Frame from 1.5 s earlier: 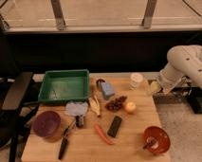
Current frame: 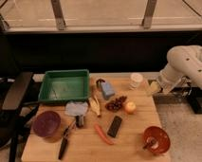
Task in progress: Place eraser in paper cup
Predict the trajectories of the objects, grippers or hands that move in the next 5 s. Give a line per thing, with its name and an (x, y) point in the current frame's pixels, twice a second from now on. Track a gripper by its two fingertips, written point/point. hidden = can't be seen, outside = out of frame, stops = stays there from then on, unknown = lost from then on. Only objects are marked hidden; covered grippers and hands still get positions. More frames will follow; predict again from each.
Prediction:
black eraser: (115, 127) (115, 127) (115, 127) (115, 127) (115, 127) (115, 127) (115, 127) (116, 126) (121, 112) (122, 96) (124, 79)
robot's right gripper: (148, 95)/(164, 93) (148, 95)/(164, 93) (137, 96)/(154, 96) (128, 99)/(145, 100) (124, 105)/(141, 106) (114, 118)/(130, 119) (109, 122)/(125, 124) (115, 123)/(121, 123) (122, 107)/(123, 107) (123, 82)/(124, 82) (124, 75)/(125, 75)

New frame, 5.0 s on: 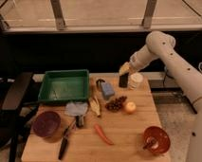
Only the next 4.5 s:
black eraser: (124, 79) (128, 81) (133, 73) (135, 70) (135, 70) (137, 69) (139, 70) (140, 72) (138, 75) (135, 81)
robot's right gripper: (124, 75)/(125, 75) (129, 77)/(130, 77) (134, 68)/(135, 68) (136, 66)/(137, 66) (136, 66)/(137, 66) (137, 66)/(139, 65) (141, 67)/(143, 67) (136, 69)/(148, 69) (132, 71)/(147, 71) (131, 72)/(146, 72)

